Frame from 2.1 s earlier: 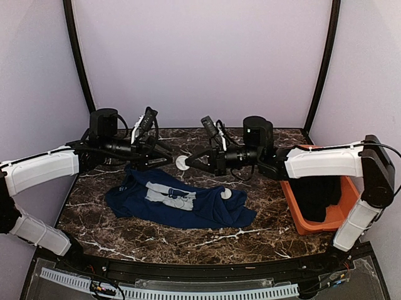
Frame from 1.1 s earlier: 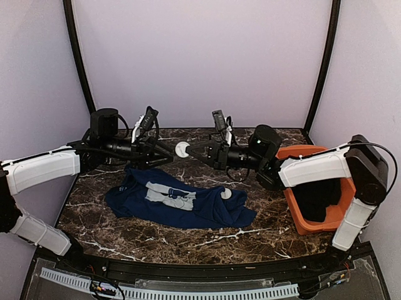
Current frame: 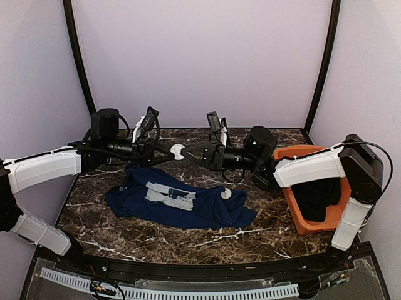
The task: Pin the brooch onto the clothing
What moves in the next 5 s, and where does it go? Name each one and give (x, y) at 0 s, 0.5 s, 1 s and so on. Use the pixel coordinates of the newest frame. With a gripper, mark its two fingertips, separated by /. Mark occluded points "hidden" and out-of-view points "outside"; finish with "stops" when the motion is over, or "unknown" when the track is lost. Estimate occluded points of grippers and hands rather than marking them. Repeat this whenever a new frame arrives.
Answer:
round white brooch: (178, 152) (178, 153) (180, 160) (185, 171) (185, 172) (186, 173) (186, 174) (187, 174) (193, 166) (190, 159) (183, 153)
robot's left gripper: (174, 155)/(173, 157) (174, 156)/(174, 157) (176, 164)/(175, 164) (180, 175)/(180, 176) (180, 176)/(180, 177) (181, 176)/(181, 177) (181, 176)/(181, 177) (182, 177)/(182, 177) (180, 169)/(179, 175) (176, 156)/(173, 162) (176, 157)/(174, 161)
robot's right gripper: (182, 152)/(182, 152) (180, 153)/(180, 153) (188, 155)/(190, 146) (186, 175)/(187, 167) (185, 173)/(185, 167) (188, 175)/(188, 173) (188, 175)/(188, 173) (188, 175)/(188, 174) (196, 168)/(196, 167) (191, 161)/(192, 161) (187, 148)/(187, 147)

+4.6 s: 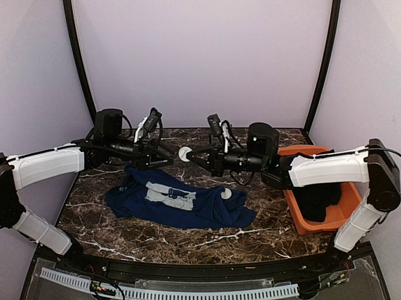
round white brooch: (185, 154) (183, 152) (180, 153) (179, 154) (179, 155) (179, 154) (178, 154) (177, 154) (176, 156) (177, 157) (180, 154)
robot's left gripper: (176, 155)/(172, 161) (177, 157)/(174, 161) (178, 156)/(174, 159) (177, 155)/(175, 156) (178, 154)/(175, 156) (177, 154)/(175, 155) (177, 154)/(175, 154) (176, 154)/(175, 155) (175, 158)/(174, 159) (181, 161)/(178, 164) (171, 145)/(166, 151)
robot's right gripper: (188, 155)/(188, 154) (186, 149)/(186, 148) (182, 154)/(182, 154) (179, 157)/(179, 157) (180, 156)/(180, 156) (181, 156)/(181, 156) (180, 156)/(181, 155) (178, 157)/(178, 156) (176, 160)/(176, 159) (173, 160)/(173, 160) (183, 156)/(183, 155)

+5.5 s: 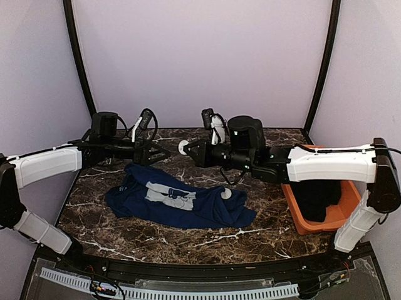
round white brooch: (184, 148) (192, 153) (192, 159) (188, 167) (188, 172) (190, 174) (191, 175) (191, 176) (182, 183) (171, 191) (167, 188)
robot's left gripper: (162, 149)/(169, 154) (160, 150)/(169, 155) (155, 151)/(167, 156) (149, 164)/(166, 178) (140, 169)/(151, 189) (140, 176)/(146, 188) (141, 181)/(144, 187) (144, 185)/(145, 185) (153, 183)/(153, 184) (155, 173)/(155, 173) (156, 174)/(156, 175)
robot's right gripper: (185, 148)/(186, 148) (194, 154)/(194, 154) (193, 157)/(194, 157) (188, 170)/(189, 170) (191, 174)/(191, 175) (193, 174)/(193, 174) (193, 175)/(193, 175) (192, 175)/(193, 176) (187, 178)/(188, 179) (173, 192)/(174, 193) (164, 182)/(164, 183)

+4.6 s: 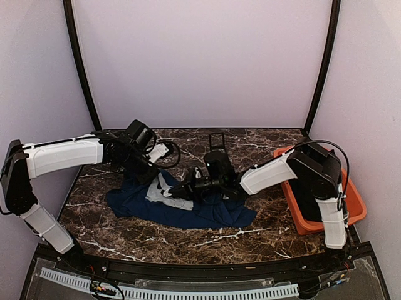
round white brooch: (169, 193) (166, 187) (164, 181) (164, 182) (164, 182) (164, 184) (165, 185) (166, 184) (167, 181) stops
robot's left gripper: (155, 174)/(155, 175) (156, 174)/(156, 175) (157, 175)/(157, 175) (159, 177)/(159, 178) (159, 177)/(159, 177) (161, 178)/(162, 179) stops
robot's right gripper: (170, 192)/(170, 193) (164, 184)/(164, 184) (164, 181)/(165, 182) (165, 182)/(165, 183) (167, 182)/(167, 183) (167, 182)/(167, 183) (166, 183)/(166, 184) (170, 184)/(171, 185) (167, 178)/(167, 179) stops

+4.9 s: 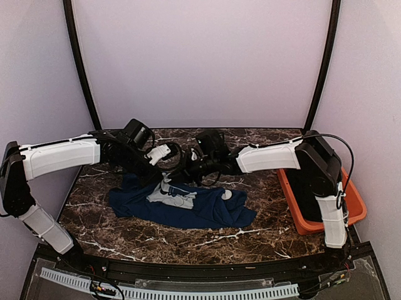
round white brooch: (168, 178) (167, 179) (165, 180) (167, 181) (167, 182) (166, 182) (165, 183) (165, 184) (166, 186) (170, 186) (173, 188)
robot's left gripper: (162, 178)/(162, 179) (161, 178)/(162, 179) (161, 178)/(162, 179) (161, 178)/(161, 178) (161, 178)/(161, 178) (160, 178)/(161, 178) (159, 179)/(160, 179) (159, 179)/(159, 180) (156, 169)/(161, 175) (154, 163)/(161, 172) (160, 174)/(165, 184)
robot's right gripper: (170, 177)/(170, 178) (169, 177)/(169, 178) (166, 178)/(167, 179) (168, 181)/(168, 182) (168, 180)/(168, 180) (168, 180)/(168, 180) (166, 183)/(166, 183) (166, 184)/(166, 184) (167, 185)/(167, 185) (173, 187)/(173, 187) (175, 187)/(175, 187)

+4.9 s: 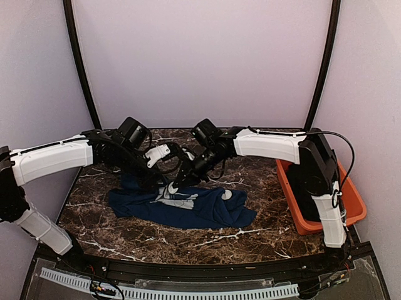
robot's left gripper: (160, 174)/(165, 184) (154, 169)/(161, 180) (155, 176)/(162, 188) (161, 188)/(163, 193) (162, 191)/(162, 192) (162, 191)/(162, 192) (162, 191)/(163, 192) (162, 191)/(162, 191) (163, 186)/(164, 187) stops

